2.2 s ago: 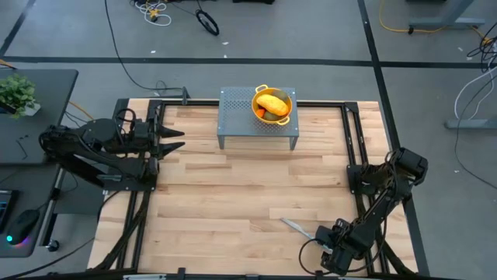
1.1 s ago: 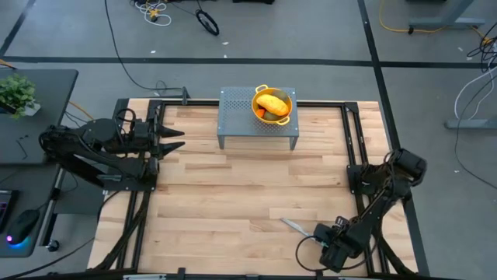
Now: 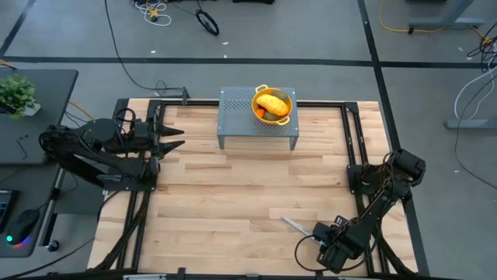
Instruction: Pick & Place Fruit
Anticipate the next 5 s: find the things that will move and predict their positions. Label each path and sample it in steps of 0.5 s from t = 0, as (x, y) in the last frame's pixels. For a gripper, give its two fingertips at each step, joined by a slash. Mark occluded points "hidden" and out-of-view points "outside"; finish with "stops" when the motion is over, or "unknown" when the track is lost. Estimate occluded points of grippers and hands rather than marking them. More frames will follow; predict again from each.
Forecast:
knife with light blue handle: (306, 234) (306, 234) (306, 234) (306, 234) (306, 234) (306, 233) (307, 233) (304, 231) (302, 229) (296, 225) (282, 210)
robot's right gripper: (325, 248)/(329, 239) (324, 250)/(329, 240) (324, 251)/(328, 241) (324, 249)/(328, 240) (324, 250)/(327, 241) (325, 247)/(327, 242) (326, 245)/(327, 242) (326, 245)/(327, 242) (325, 246)/(327, 244) (314, 242)/(315, 239) (297, 224)/(298, 221)

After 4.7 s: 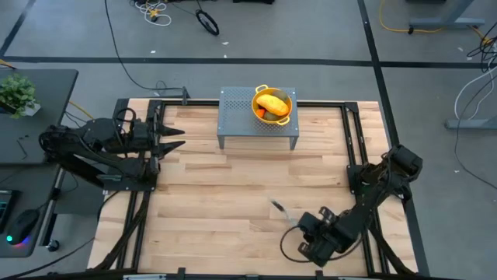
knife with light blue handle: (290, 218) (276, 205) (271, 182) (270, 155) (266, 131) (265, 114) (266, 107) (261, 110) (260, 108) stops
robot's left gripper: (185, 132)/(186, 142) (192, 132)/(193, 141) (191, 129)/(191, 139) (193, 129)/(194, 138) (208, 119)/(211, 128) (222, 109)/(226, 119) (235, 104)/(240, 116) (242, 99)/(246, 109) (244, 95)/(249, 105) (247, 94)/(253, 104) (253, 89)/(260, 98)
robot's right gripper: (305, 233)/(306, 230) (294, 218)/(295, 215) (286, 198)/(288, 195) (281, 171)/(283, 168) (273, 146)/(276, 143) (269, 128)/(272, 125) (270, 119)/(273, 117) (266, 122)/(269, 120) (264, 122)/(267, 119) (267, 117)/(270, 115) (267, 117)/(270, 115)

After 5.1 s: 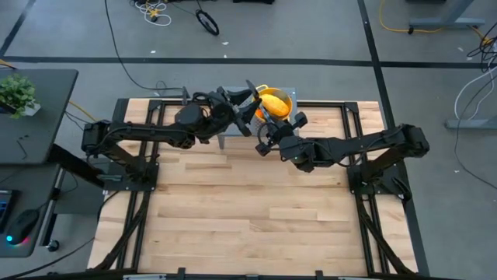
knife with light blue handle: (259, 104) (258, 105) (258, 105) (258, 105) (258, 105) (258, 105) (258, 106) (253, 102) (248, 99) (242, 95) (234, 92)
robot's left gripper: (254, 89)/(261, 98) (254, 89)/(259, 97) (255, 91)/(259, 96) (255, 92)/(259, 97) (257, 95)/(258, 95) (258, 96)/(258, 96) (258, 96)/(259, 96) (258, 96)/(259, 97) (254, 93)/(255, 93) (241, 86)/(241, 86) (235, 84)/(235, 84)

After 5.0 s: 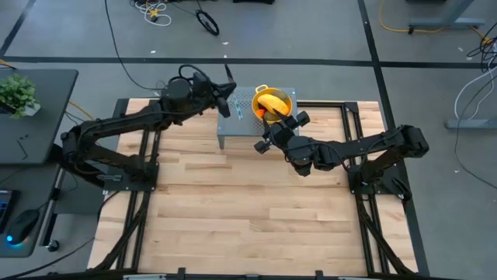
knife with light blue handle: (233, 92) (228, 92) (228, 92) (226, 93) (226, 97) (225, 100) (224, 101) (231, 106) stops
robot's left gripper: (235, 84)/(235, 84) (231, 84)/(231, 84) (230, 84)/(230, 84) (224, 81)/(224, 81) (226, 85)/(226, 85) (228, 95)/(228, 95) (226, 94)/(226, 94) (235, 99)/(235, 99) stops
robot's right gripper: (263, 116)/(273, 109) (270, 113)/(279, 107) (276, 108)/(280, 105) (285, 100)/(285, 100) (289, 106)/(289, 105) (290, 113)/(290, 113) stops

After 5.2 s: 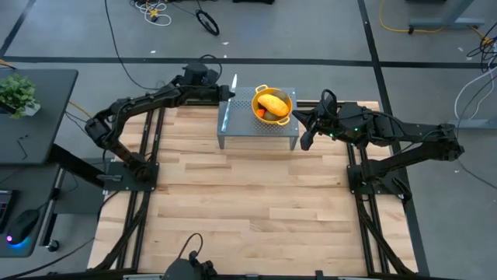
knife with light blue handle: (229, 103) (228, 103) (227, 103) (227, 106) (228, 109) (228, 110) (232, 112) stops
robot's left gripper: (234, 95)/(234, 95) (234, 92)/(234, 92) (231, 94)/(231, 94) (229, 99)/(230, 99) (231, 101)/(231, 101) (231, 102)/(232, 102) (230, 101)/(232, 101) (229, 101)/(232, 100) (226, 94)/(231, 93) (219, 82)/(223, 83) (221, 84)/(221, 84)

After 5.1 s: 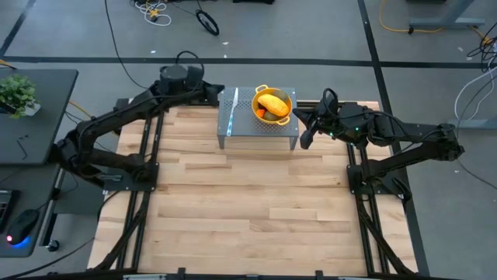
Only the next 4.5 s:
robot's left gripper: (223, 86)/(223, 86) (221, 96)/(221, 96) (218, 116)/(218, 116) (218, 123)/(219, 123) (219, 127)/(219, 127) (222, 148)/(222, 148) (209, 158)/(209, 158) (203, 166)/(203, 166) (201, 168)/(201, 168) (197, 169)/(197, 169)

